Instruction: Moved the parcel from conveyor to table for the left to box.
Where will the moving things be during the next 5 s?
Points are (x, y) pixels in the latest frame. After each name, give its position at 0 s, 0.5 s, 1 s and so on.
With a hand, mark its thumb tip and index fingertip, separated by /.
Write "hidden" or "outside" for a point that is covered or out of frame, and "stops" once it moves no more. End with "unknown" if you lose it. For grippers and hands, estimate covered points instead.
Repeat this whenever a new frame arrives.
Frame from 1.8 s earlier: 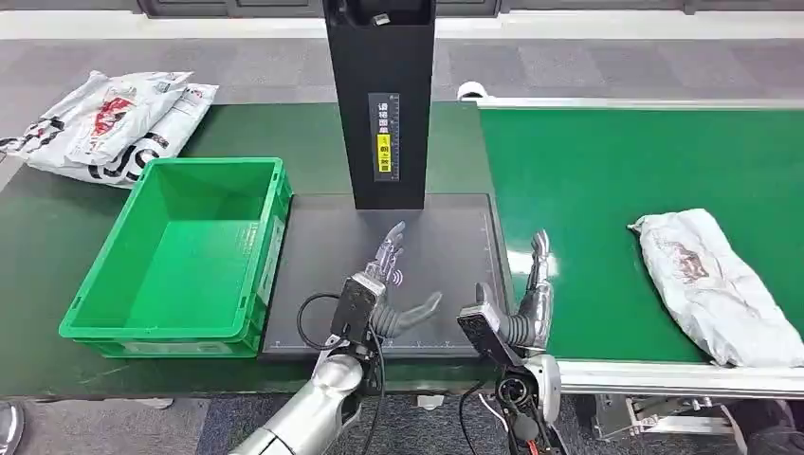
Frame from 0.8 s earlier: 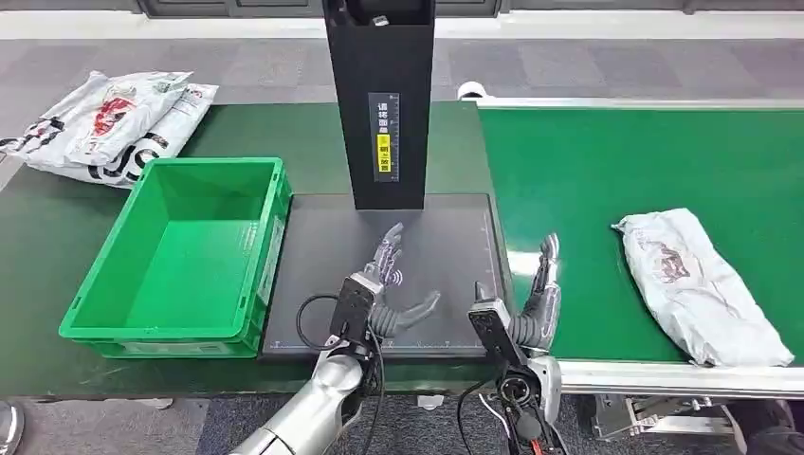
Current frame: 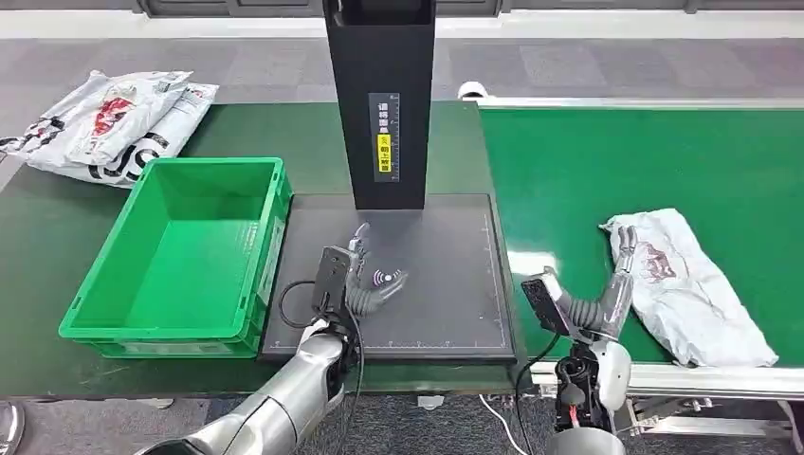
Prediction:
crumpled white mailer bag with faded red logo: (685, 288) (674, 288) (664, 288) (654, 290) (649, 294) (596, 260) (482, 185) (440, 207) (397, 231) (384, 253) (391, 271)
wide white mailer bag with faded red logo: hidden hidden hidden hidden hidden hidden hidden (801, 238) (798, 249) (796, 258) (794, 264)
left robot hand: (406, 274)/(367, 225) (399, 270)/(352, 218) (393, 269)/(347, 215) (386, 270)/(341, 215) (381, 269)/(337, 217) (375, 267)/(330, 215) (368, 261)/(319, 209) (365, 258)/(315, 207) (354, 248)/(298, 198) (352, 245)/(291, 187) (382, 259)/(341, 210)
right robot hand: (548, 269)/(624, 227) (585, 267)/(674, 253) (601, 290)/(681, 282) (606, 325)/(663, 311) (611, 331)/(653, 318) (577, 299)/(611, 282) (497, 239)/(523, 219) (436, 269)/(458, 248) (395, 294)/(407, 265) (432, 285)/(449, 237) (503, 258)/(505, 198)

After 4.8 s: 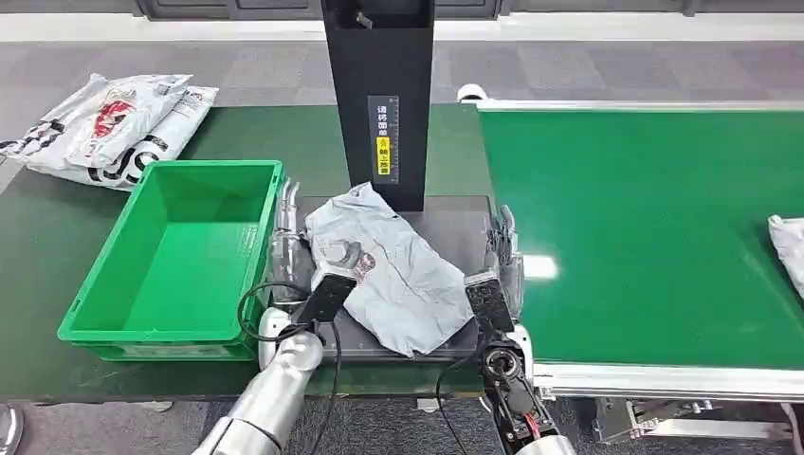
crumpled white mailer bag with faded red logo: (387, 269) (397, 274) (400, 279) (366, 230) (261, 167) (186, 193) (213, 236) (218, 235) stops
wide white mailer bag with faded red logo: (795, 261) (793, 269) (790, 277) (787, 281) (783, 285) (779, 288) (773, 291) (768, 293) (763, 294) (756, 294) (750, 294)
left robot hand: (356, 249)/(295, 182) (421, 274)/(410, 253) (415, 289)/(400, 269) (375, 237)/(359, 212) (258, 170)/(234, 145) (196, 201)/(171, 184) (218, 220)/(190, 202) (212, 189)/(163, 172) (200, 170)/(146, 155) (276, 197)/(232, 170) (345, 219)/(288, 171)
right robot hand: (477, 271)/(504, 207) (541, 238)/(507, 185) (544, 238)/(506, 185) (543, 250)/(514, 202) (549, 263)/(524, 223) (561, 268)/(541, 231) (572, 267)/(551, 228) (575, 268)/(556, 228) (578, 271)/(562, 230) (564, 268)/(570, 225) (534, 263)/(562, 217)

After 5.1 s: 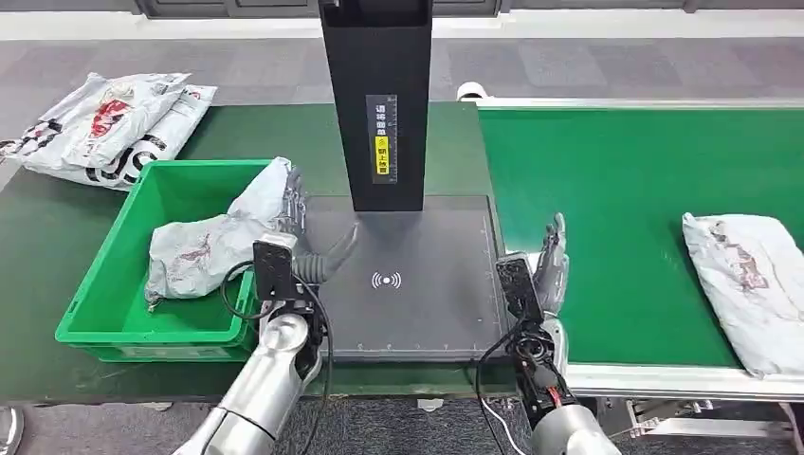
wide white mailer bag with faded red logo: (749, 294) (742, 294) (735, 294) (728, 294) (721, 294) (715, 294) (710, 294) (703, 294) (695, 294) (685, 295) (674, 295)
left robot hand: (357, 222)/(297, 171) (375, 243)/(324, 190) (392, 264)/(352, 210) (400, 274)/(364, 220) (399, 274)/(362, 220) (397, 273)/(358, 219) (391, 269)/(349, 216) (388, 271)/(345, 220) stops
right robot hand: (528, 261)/(559, 215) (519, 260)/(555, 219) (511, 258)/(552, 222) (507, 258)/(549, 224) (505, 261)/(549, 224) (504, 265)/(551, 224) (585, 265)/(673, 239) (632, 289)/(734, 293) (633, 318)/(723, 317) (640, 343)/(704, 335) (645, 345)/(691, 334)

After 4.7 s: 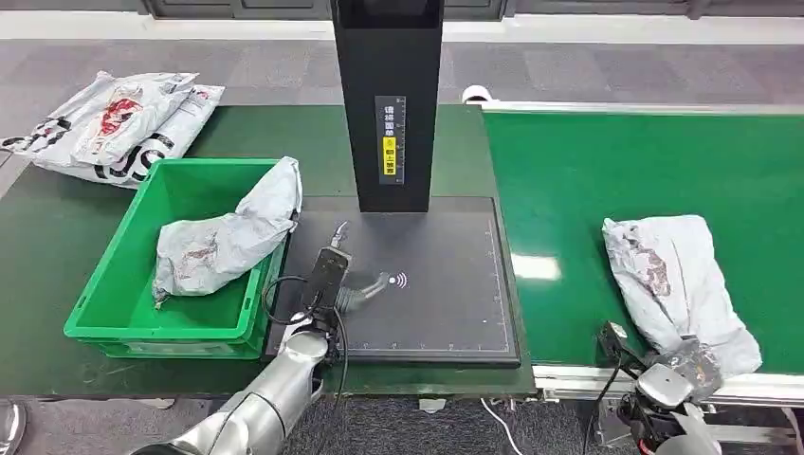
wide white mailer bag with faded red logo: (681, 295) (670, 294) (614, 265) (558, 236) (497, 229) (438, 251) (431, 257) (437, 260) (433, 273) (441, 274) (418, 242)
flat white mailer bag with bright red logo: hidden hidden hidden hidden hidden hidden hidden (801, 230) (799, 238) (797, 248) (795, 256)
left robot hand: (387, 275)/(347, 222) (387, 275)/(348, 222) (377, 269)/(335, 217) (368, 263)/(322, 212) (360, 256)/(311, 207) (351, 246)/(298, 201) (337, 233)/(280, 195) (380, 266)/(328, 219) (426, 314)/(398, 262) (435, 317)/(426, 274) (401, 252)/(386, 219)
right robot hand: (643, 348)/(693, 337) (646, 343)/(690, 332) (605, 306)/(644, 290) (564, 270)/(599, 249) (489, 262)/(520, 237) (386, 295)/(410, 264) (381, 297)/(407, 250) (446, 261)/(483, 200) (511, 245)/(514, 195) (550, 245)/(524, 202) (558, 258)/(531, 211)

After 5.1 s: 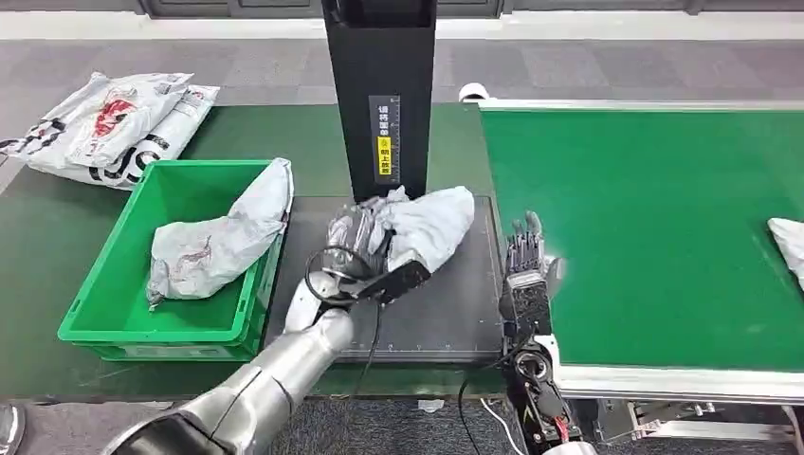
wide white mailer bag with faded red logo: (412, 234) (387, 197) (267, 194) (147, 191) (177, 214) (194, 226) stops
flat white mailer bag with bright red logo: (795, 258) (794, 266) (791, 274) (789, 282) (785, 288) (781, 292) (778, 294) (774, 295) (770, 296) (764, 298) (758, 298)
left robot hand: (392, 236)/(376, 204) (364, 192)/(349, 158) (252, 192)/(225, 163) (141, 191)/(100, 167) (182, 204)/(150, 176) (203, 205)/(168, 176) (213, 189)/(155, 163) (291, 214)/(240, 175) (370, 239)/(325, 187) (393, 259)/(352, 203) (397, 270)/(356, 213)
right robot hand: (559, 260)/(533, 212) (562, 256)/(535, 209) (589, 277)/(560, 224) (616, 297)/(585, 240) (617, 301)/(585, 245) (618, 301)/(586, 245) (619, 294)/(599, 241) (609, 281)/(636, 242) (599, 268)/(673, 242) (637, 294)/(725, 278) (649, 325)/(735, 308)

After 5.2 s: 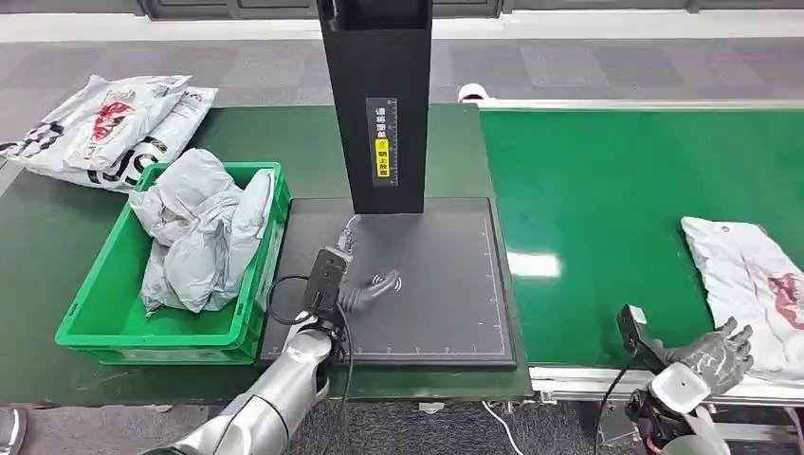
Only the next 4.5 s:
flat white mailer bag with bright red logo: (755, 298) (747, 298) (741, 298) (734, 298) (726, 299) (715, 304) (676, 273) (585, 211) (481, 224) (425, 257)
left robot hand: (397, 273)/(357, 216) (389, 277)/(348, 222) (384, 280)/(345, 225) (383, 280)/(344, 225) (384, 279)/(344, 224) (384, 279)/(344, 224) (379, 277)/(337, 224) (365, 271)/(319, 222) (356, 260)/(307, 211) (352, 255)/(302, 203)
right robot hand: (648, 337)/(732, 318) (648, 338)/(731, 315) (644, 337)/(726, 310) (644, 336)/(726, 309) (653, 346)/(716, 325) (664, 354)/(710, 339) (647, 315)/(683, 299) (591, 241)/(614, 220) (471, 254)/(489, 237) (382, 290)/(393, 274)

